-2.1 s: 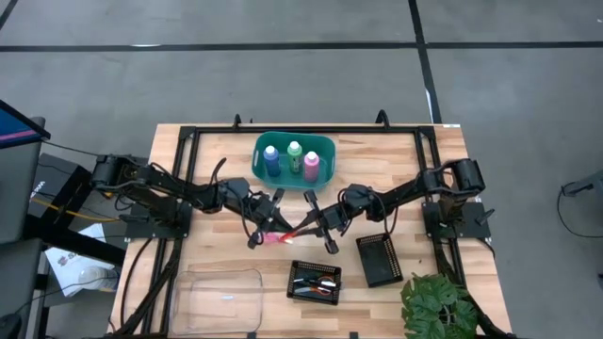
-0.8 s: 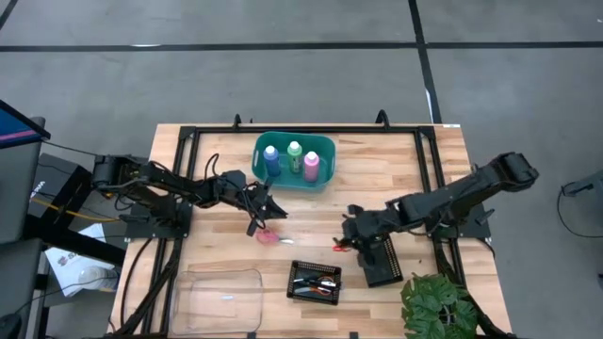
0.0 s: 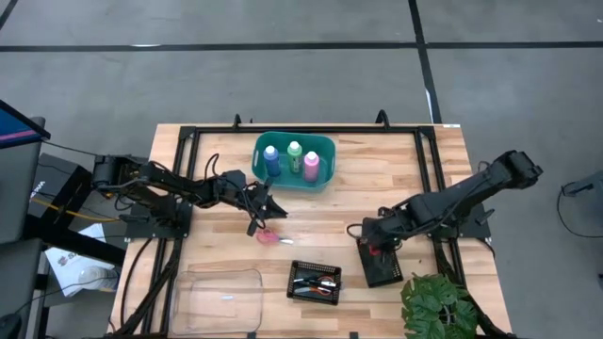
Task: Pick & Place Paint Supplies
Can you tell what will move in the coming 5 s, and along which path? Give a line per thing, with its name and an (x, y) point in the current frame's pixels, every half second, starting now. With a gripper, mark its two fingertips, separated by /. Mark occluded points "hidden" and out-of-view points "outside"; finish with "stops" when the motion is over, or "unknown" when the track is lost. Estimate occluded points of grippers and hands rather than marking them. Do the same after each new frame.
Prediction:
red-handled scissors: (373, 251) (374, 256) (374, 262) stops
pink-handled scissors: (273, 238) (273, 238) (273, 238) (273, 238) (273, 238) (273, 239) (277, 242) (279, 235) (278, 222) stops
robot's left gripper: (288, 216)/(287, 217) (287, 216)/(287, 217) (287, 217)/(286, 219) (277, 228)/(275, 237) (271, 229)/(268, 239) (267, 229)/(264, 241) (266, 233)/(264, 240) (267, 230)/(267, 230) (272, 219)/(272, 219) (280, 222)/(280, 227) (281, 221)/(281, 232)
robot's right gripper: (373, 247)/(373, 247) (375, 256)/(375, 252) (362, 258)/(363, 245) (322, 248)/(320, 233) (322, 241)/(321, 227) (322, 241)/(321, 227) (322, 241)/(321, 227) (322, 241)/(321, 227) (319, 242)/(318, 228) stops

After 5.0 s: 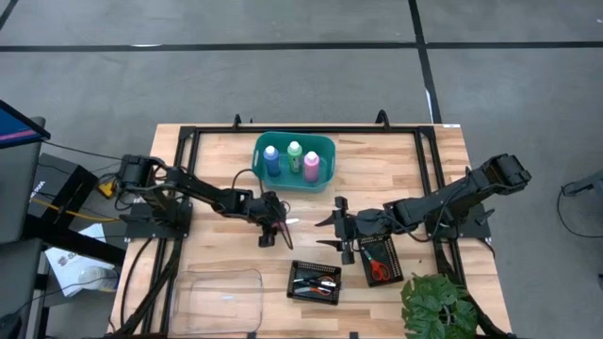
pink-handled scissors: (280, 224) (277, 225) (272, 225) (268, 225) (268, 225) (270, 225) (272, 221) (269, 220) (269, 220) (271, 218) (275, 209)
robot's left gripper: (281, 221)/(281, 232) (280, 226)/(280, 227) (277, 223)/(277, 223) (268, 222)/(268, 222) (262, 219)/(262, 230) (262, 223)/(262, 227) (265, 221)/(265, 221) (265, 218)/(265, 218) (261, 217)/(260, 221) (261, 215)/(260, 221) (265, 216)/(265, 216)

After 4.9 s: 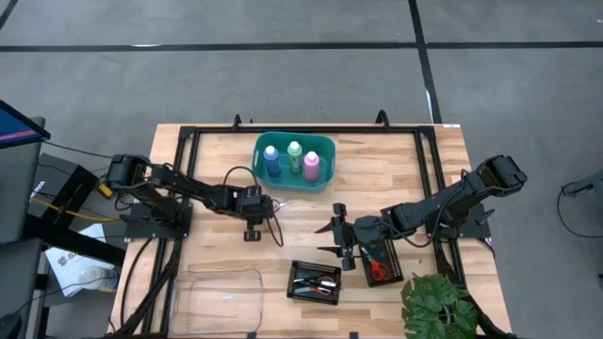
robot's left gripper: (264, 217)/(264, 217) (268, 217)/(268, 217) (271, 222)/(271, 222) (271, 226)/(270, 228) (269, 220)/(269, 226) (269, 225)/(269, 225) (271, 222)/(271, 222) stops
robot's right gripper: (317, 248)/(316, 234) (317, 248)/(316, 234) (317, 246)/(315, 233) (317, 246)/(315, 233) (317, 246)/(315, 233) (317, 247)/(315, 233) (316, 247)/(315, 233) (304, 254)/(302, 241) stops

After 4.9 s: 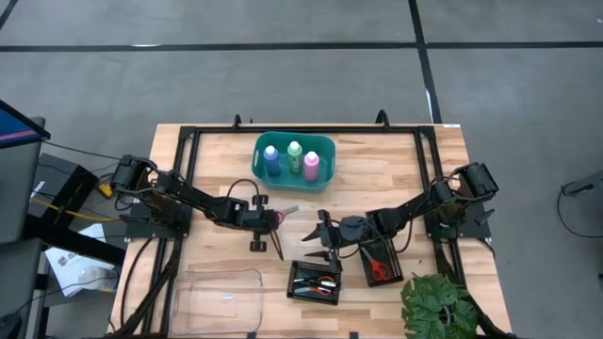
pink-handled scissors: (281, 216) (285, 214) (290, 219) (302, 223) (305, 224) (295, 225) (293, 227) (297, 231) (295, 226) stops
robot's left gripper: (274, 224)/(274, 224) (278, 224)/(278, 224) (282, 229)/(282, 229) (292, 235)/(292, 235) (300, 232)/(300, 232) (301, 232)/(301, 232) (288, 231)/(287, 234) (289, 230)/(288, 236) (288, 224)/(288, 224) (296, 222)/(296, 223) (297, 223)/(296, 233)
robot's right gripper: (304, 255)/(302, 242) (305, 230)/(305, 215) (307, 223)/(306, 208) (311, 223)/(309, 210) (311, 223)/(308, 213) (311, 221)/(310, 214) (315, 222)/(313, 210) stops

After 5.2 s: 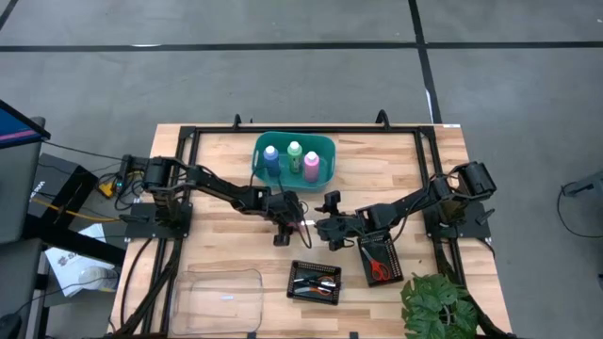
robot's left gripper: (296, 222)/(295, 232) (296, 224)/(296, 224) (298, 221)/(298, 221) (281, 220)/(280, 225) (280, 222)/(279, 224) (283, 219)/(283, 219) (286, 218)/(286, 218) (283, 225)/(283, 228) stops

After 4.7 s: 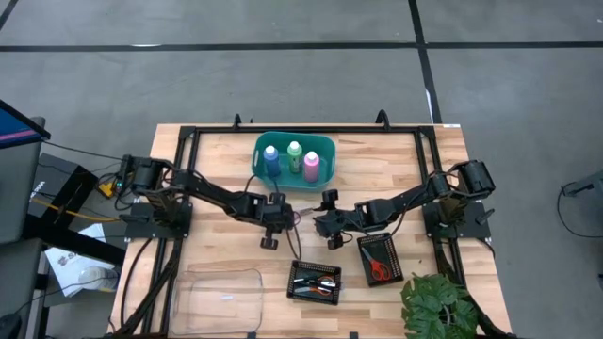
pink-handled scissors: (298, 215) (300, 214) (303, 214) (305, 216) (306, 218) (304, 224) (301, 236) (322, 240) (365, 239) (375, 249) (377, 254)
robot's left gripper: (283, 225)/(283, 225) (287, 223)/(287, 223) (292, 223)/(292, 223) (294, 227)/(294, 227) (295, 229)/(295, 229) (297, 225)/(297, 226) (275, 214)/(275, 214) (265, 215)/(265, 216) stops
robot's right gripper: (315, 223)/(313, 211) (312, 221)/(311, 208) (310, 220)/(308, 208) (304, 215)/(302, 204) (303, 215)/(303, 213) (304, 212)/(304, 212) (294, 232)/(294, 231) (320, 242)/(319, 241) (365, 240)/(365, 239) (377, 254)/(377, 253) (382, 258)/(383, 252)

